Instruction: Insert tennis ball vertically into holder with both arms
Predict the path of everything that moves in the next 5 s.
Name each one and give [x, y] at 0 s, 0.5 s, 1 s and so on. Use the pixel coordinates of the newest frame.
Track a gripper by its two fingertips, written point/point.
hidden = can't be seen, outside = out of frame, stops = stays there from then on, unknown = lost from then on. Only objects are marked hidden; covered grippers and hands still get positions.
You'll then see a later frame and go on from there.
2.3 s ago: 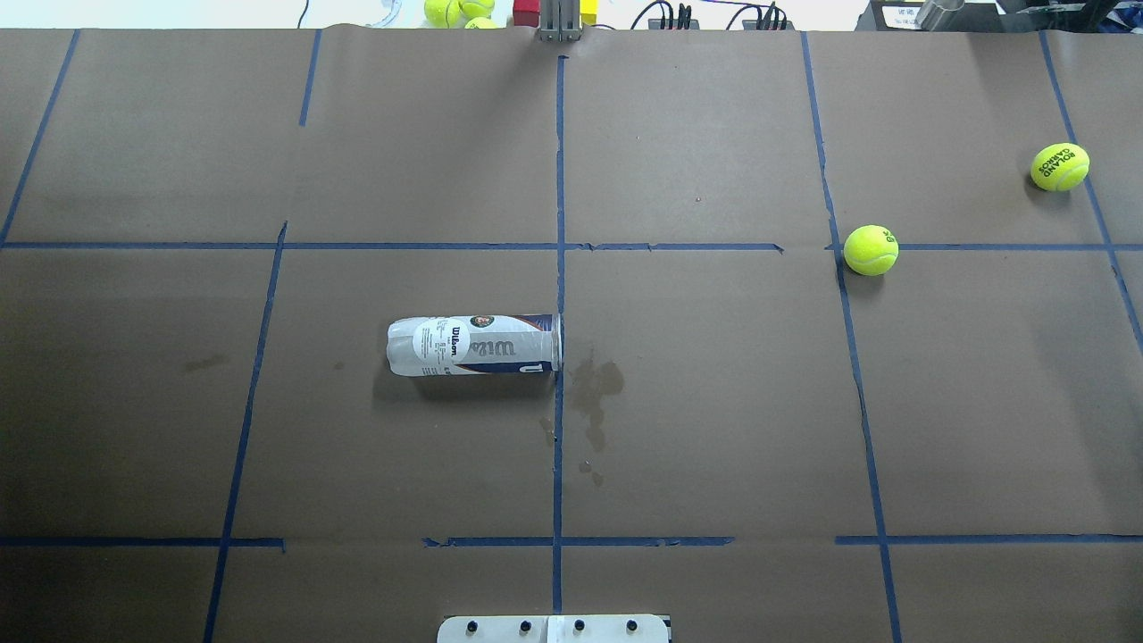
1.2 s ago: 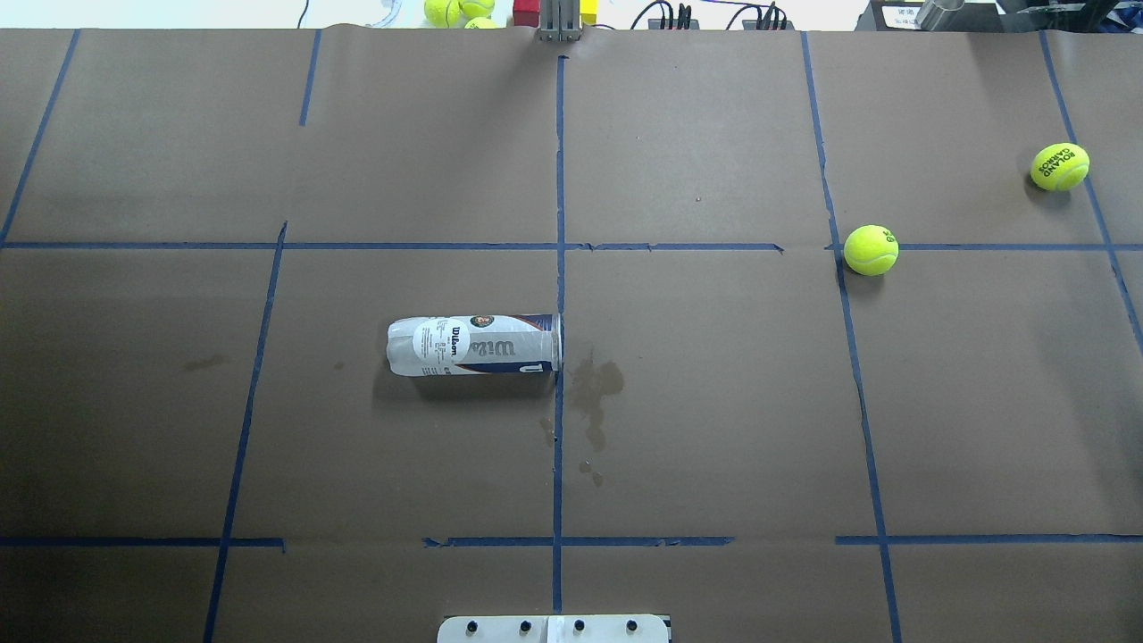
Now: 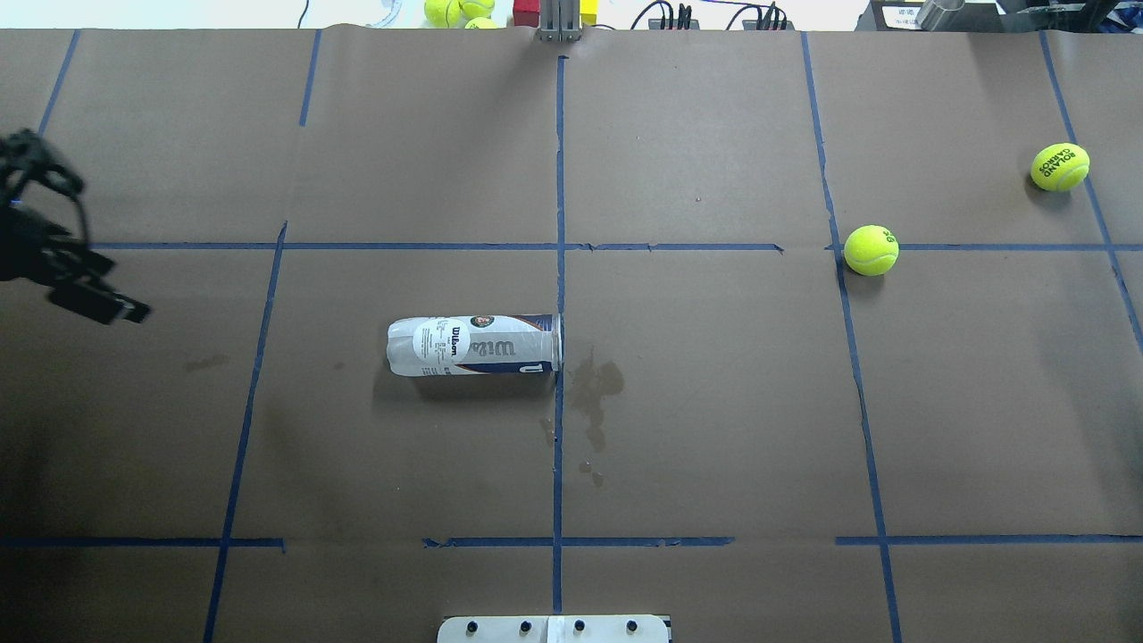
robot's left gripper: [110, 271]/[143, 313] [289, 307]/[316, 355] [362, 296]/[379, 357] [422, 278]/[431, 346] [476, 273]/[485, 344] [525, 275]/[532, 344] [534, 300]/[539, 368] [544, 304]/[548, 372] [538, 307]/[541, 373] stops

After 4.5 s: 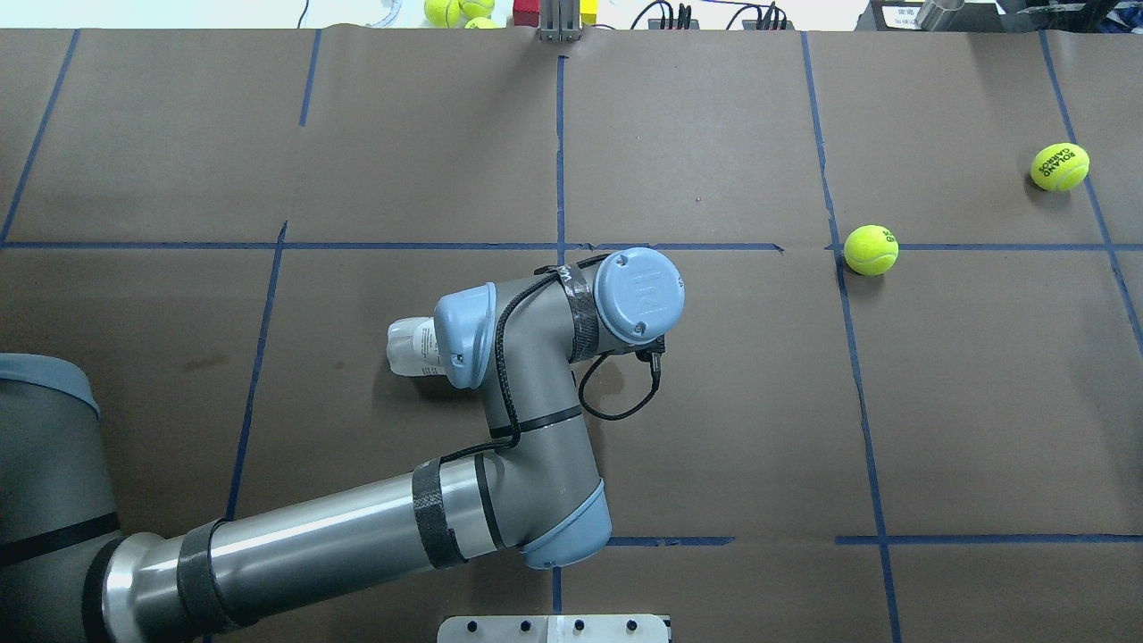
clear tennis ball can: [475, 345] [475, 346] [475, 348] [482, 344] hidden hidden [591, 247] [606, 232] [582, 252] [566, 279] [570, 308]
robot's left gripper: [533, 307]/[535, 373] [531, 312]/[532, 376] [529, 322]/[530, 381] [541, 319]/[541, 368] [567, 295]/[568, 345] [613, 222]/[620, 280] [628, 185]/[653, 241] [619, 171]/[653, 231] [588, 195]/[617, 250] [567, 232]/[593, 286] [575, 262]/[599, 316]
robot's right gripper: outside outside outside outside outside outside outside outside outside [1068, 241]/[1123, 234] [961, 212]/[1018, 210]

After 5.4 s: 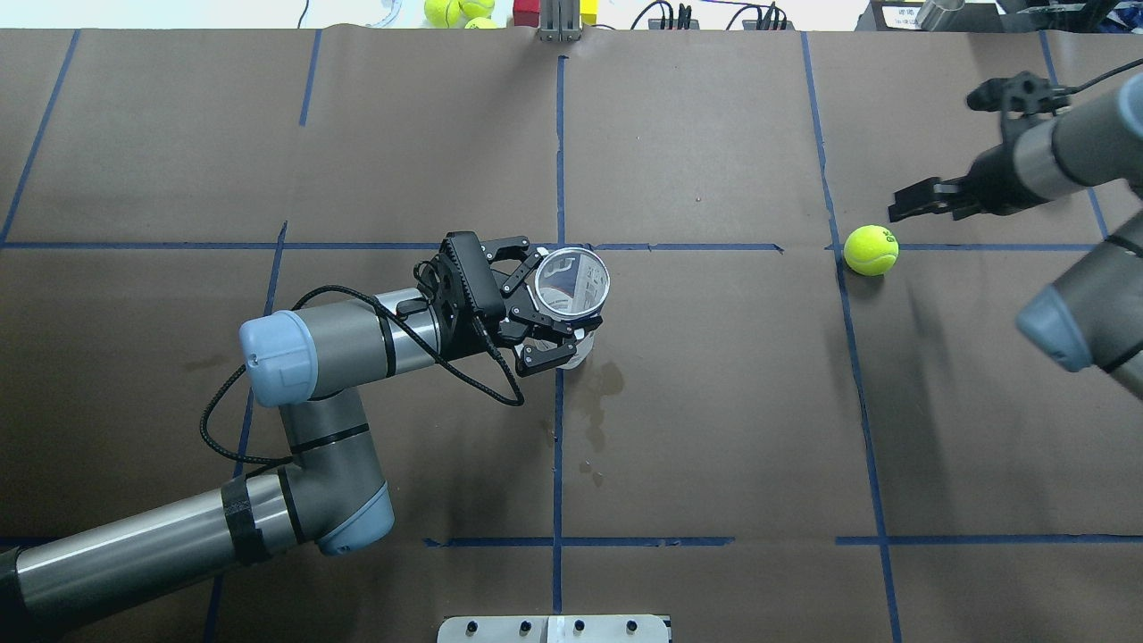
yellow tennis ball: [870, 250] [870, 250] [870, 250] [870, 250] [840, 209] [756, 162] [615, 166] [556, 213] [561, 243] [566, 271] [569, 306]
robot's right gripper: [891, 217]/[950, 214] [842, 244]/[903, 238] [844, 254]/[904, 245] [838, 251]/[890, 242] [842, 217]/[885, 211] [724, 148]/[774, 156] [570, 149]/[627, 168] [525, 201]/[584, 219] [530, 231]/[588, 247] [535, 244]/[597, 261] [529, 236]/[613, 258]

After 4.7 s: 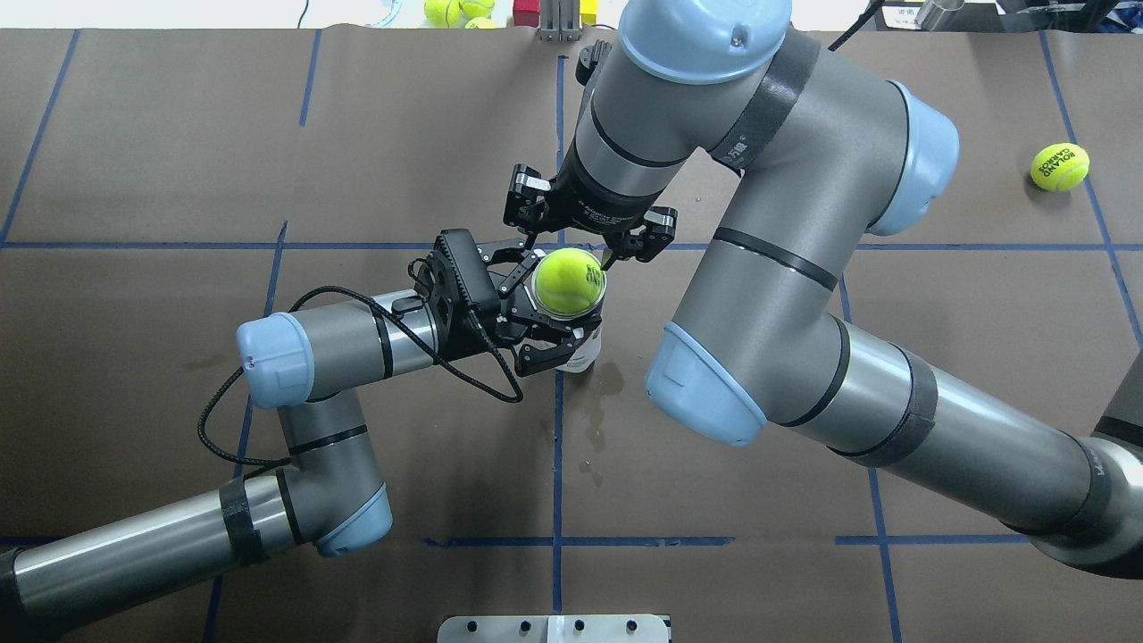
yellow tennis ball: [568, 282] [569, 321] [570, 334] stops
yellow tennis ball: [1059, 166] [1059, 166] hidden hidden [1059, 166] [1059, 166] [1059, 166] [1059, 166] [1059, 166] [1008, 150] [925, 124]
robot's right gripper: [530, 243]/[603, 262] [566, 222]/[649, 244] [774, 193]/[851, 191] [928, 149]/[998, 136] [1025, 137]/[1088, 123] [1041, 161]/[1102, 147] [1036, 185]/[1096, 169] [1035, 181]/[1095, 163] [1029, 179]/[1089, 160] [1026, 173]/[1068, 159] [934, 120]/[977, 114]

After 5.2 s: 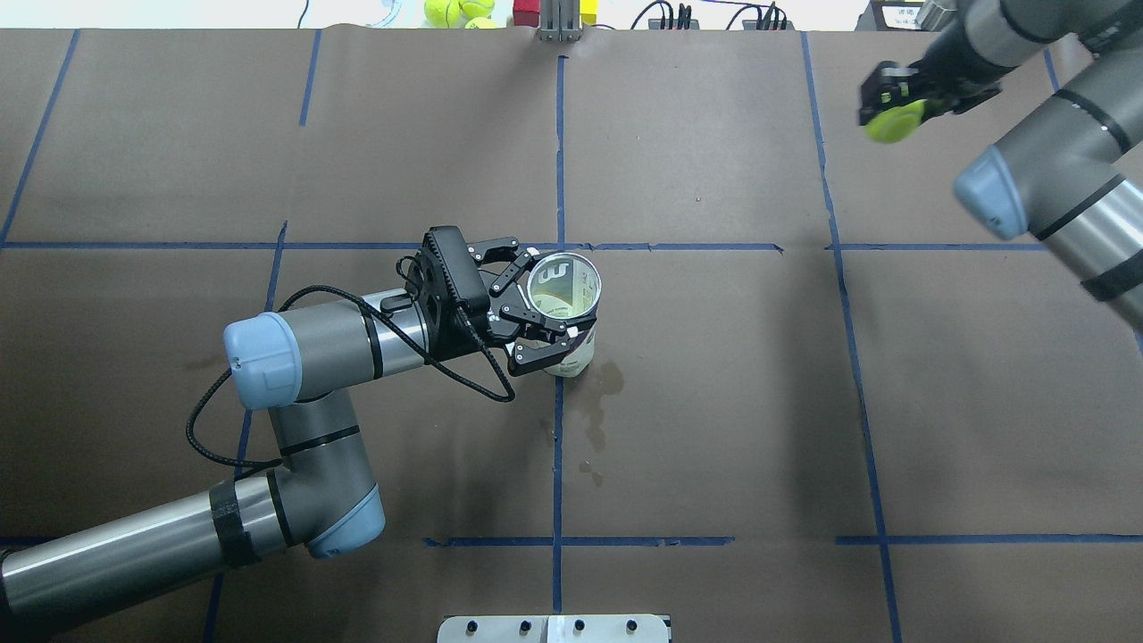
yellow tennis ball: [893, 114] [713, 193] [617, 239] [563, 269] [562, 286] [561, 303] [562, 312] stops
robot's left gripper: [565, 263]/[593, 317] [563, 262]/[593, 320] [562, 261]/[593, 321] [561, 261]/[592, 321] [561, 261]/[592, 321] [560, 261]/[591, 321] [513, 262]/[546, 328] [465, 269]/[496, 337] [376, 224]/[414, 283] [264, 157]/[318, 196] [118, 123]/[183, 147]
robot's right gripper: [855, 122]/[901, 125] [668, 183]/[723, 203] [569, 251]/[626, 272] [534, 260]/[591, 279] [520, 255]/[589, 278] [515, 244]/[597, 272] [606, 167]/[686, 197] [728, 109]/[806, 134] [899, 122]/[976, 121] [1043, 105]/[1117, 90] [1134, 98]/outside

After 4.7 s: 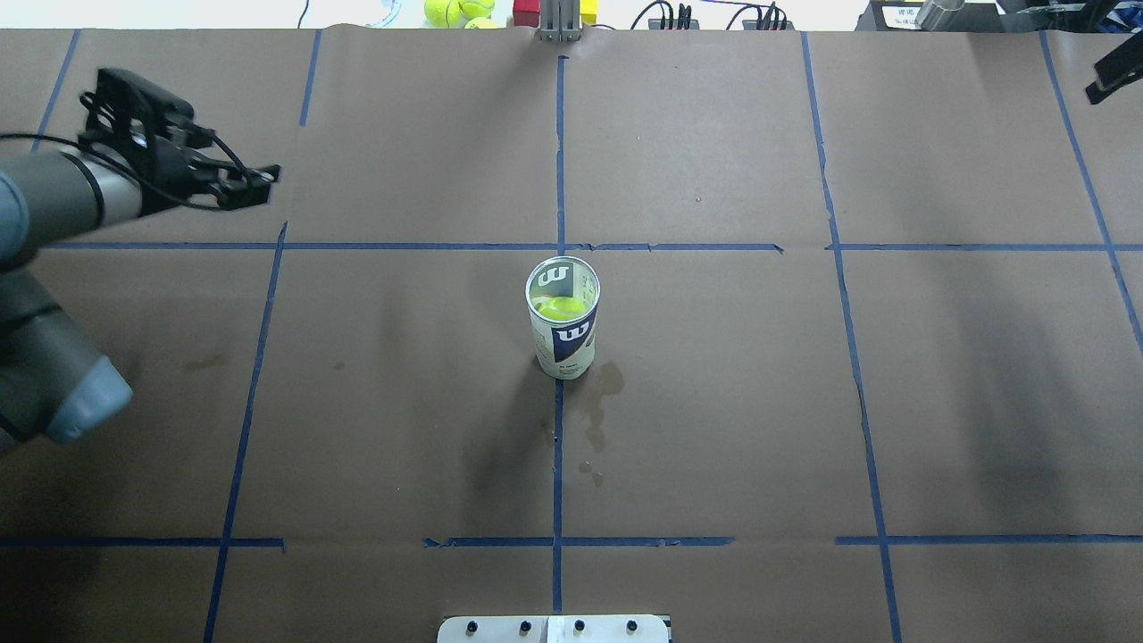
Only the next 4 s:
robot's left gripper: [216, 141]/[276, 174] [43, 123]/[112, 139] outside outside outside outside outside outside outside
robot's right gripper: [1087, 99]/outside outside outside outside outside outside [1141, 179]/outside [1137, 209]/outside outside

